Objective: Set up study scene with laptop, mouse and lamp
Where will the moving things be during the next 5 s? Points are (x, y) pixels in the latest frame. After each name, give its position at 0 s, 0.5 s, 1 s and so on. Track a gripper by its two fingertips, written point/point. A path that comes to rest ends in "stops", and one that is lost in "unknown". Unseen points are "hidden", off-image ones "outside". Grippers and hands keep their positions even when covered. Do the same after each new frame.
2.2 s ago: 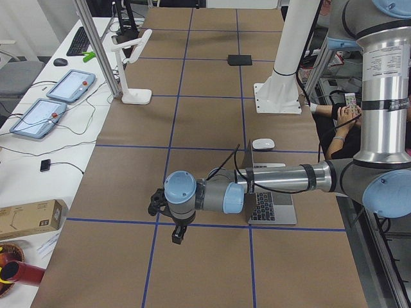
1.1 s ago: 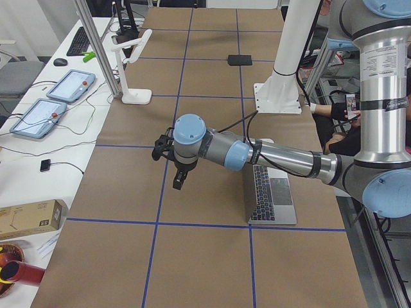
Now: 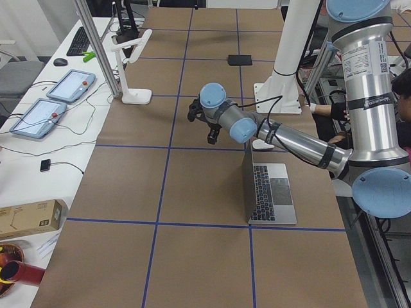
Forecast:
robot's left gripper: (214, 141)/(221, 123) (221, 137)/(232, 122) (228, 141)/(241, 127) (231, 141)/(245, 128) (234, 143)/(249, 130) (238, 144)/(253, 132) (242, 146)/(256, 133) (243, 148)/(259, 136) (244, 150)/(260, 139) (245, 152)/(261, 143) (242, 155)/(260, 149)

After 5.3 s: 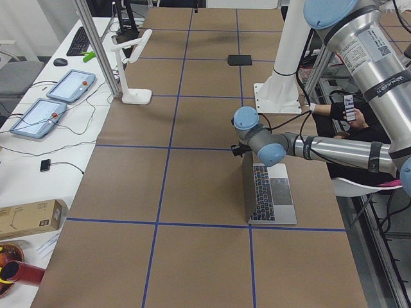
grey laptop: (266, 189) (266, 189) (266, 189) (266, 189) (266, 189) (267, 187) (268, 185) (263, 181) (254, 175) (241, 169) (222, 161)
robot's left gripper: (242, 156)/(259, 151) (245, 160)/(258, 157) (246, 162)/(257, 159) (245, 161)/(255, 160) (247, 161)/(253, 160) (248, 160)/(249, 160) (247, 159)/(248, 159) (244, 155)/(245, 155) (239, 146)/(241, 146) (227, 142)/(228, 142) (207, 127)/(208, 127)

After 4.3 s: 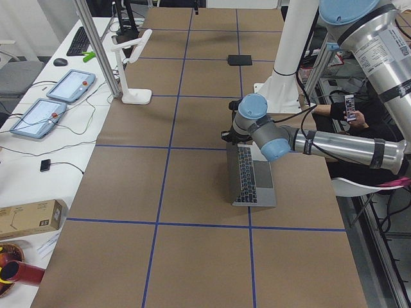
grey laptop: (248, 171) (227, 164) (212, 152) (199, 140) (189, 128) (191, 119) (186, 118) (183, 117) (181, 116) stops
robot's left gripper: (233, 143)/(234, 143) (213, 133)/(214, 133) (193, 115)/(194, 115) (179, 102)/(180, 102) (176, 92)/(177, 92) (176, 85)/(177, 85) (175, 80)/(176, 80) (172, 80)/(173, 80) (170, 78)/(171, 78) (169, 80)/(170, 80) (166, 82)/(167, 82)

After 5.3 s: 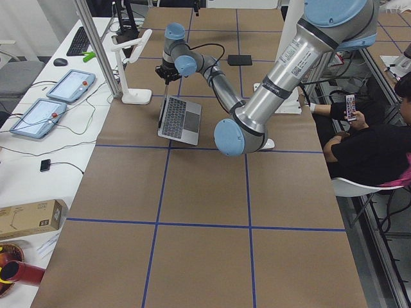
robot's left gripper: (167, 84)/(168, 84) (168, 85)/(169, 85) (167, 85)/(170, 85) (166, 84)/(171, 85) (164, 88)/(175, 90) (162, 118)/(180, 115) (176, 160)/(191, 147) (191, 174)/(196, 156) (201, 171)/(203, 154) (211, 163)/(212, 146) (227, 154)/(226, 138)
robot's right gripper: (198, 16)/(199, 9) (198, 15)/(199, 9) (198, 15)/(199, 9) (198, 16)/(199, 9) (197, 15)/(198, 8) (200, 14)/(200, 9) (216, 20)/(215, 16) (227, 38)/(226, 34) (234, 45)/(233, 40) (237, 48)/(235, 43) (237, 49)/(235, 44)

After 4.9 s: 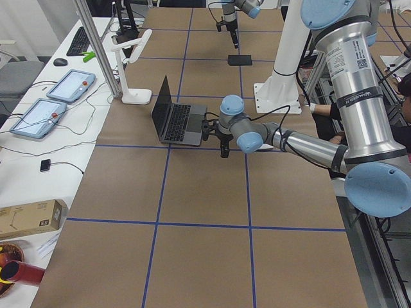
black mouse pad: (240, 60) (240, 60) (240, 60) (240, 60) (240, 60) (240, 60) (240, 61) (236, 59) (231, 57) (225, 54) (211, 51)
robot's left gripper: (223, 156)/(222, 139) (236, 152)/(234, 136) (243, 149)/(241, 134) (246, 148)/(244, 133) (246, 146)/(245, 132) (246, 146)/(245, 132) (246, 146)/(245, 132) (246, 146)/(245, 132) (246, 145)/(245, 130) (247, 144)/(245, 129) (249, 149)/(247, 134)
robot's right gripper: (237, 48)/(235, 43) (237, 51)/(235, 46) (237, 54)/(235, 49) (236, 56)/(234, 51) (236, 57)/(235, 53) (237, 57)/(235, 54) (237, 57)/(236, 55) (236, 57)/(236, 56) (233, 54)/(233, 54) (222, 48)/(222, 48) (208, 44)/(208, 43)

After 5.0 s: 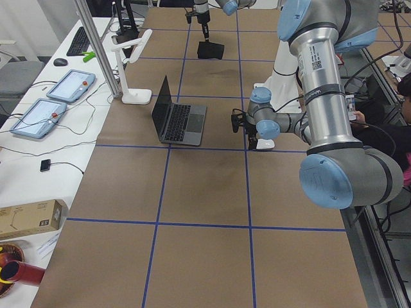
black mouse pad: (211, 51) (199, 51) (188, 52) (182, 53) (183, 65) (184, 71) (185, 76) (186, 80) stops
robot's left gripper: (250, 149)/(247, 135) (257, 151)/(255, 137) (261, 148)/(260, 135) (262, 145)/(261, 132) (261, 146)/(261, 134) (261, 149)/(261, 136) (261, 149)/(261, 137) (262, 148)/(262, 137) stops
robot's right gripper: (208, 44)/(208, 43) (193, 47)/(193, 47) (181, 45)/(180, 45) (179, 45)/(179, 45) (179, 47)/(179, 45) (180, 48)/(178, 41) stops

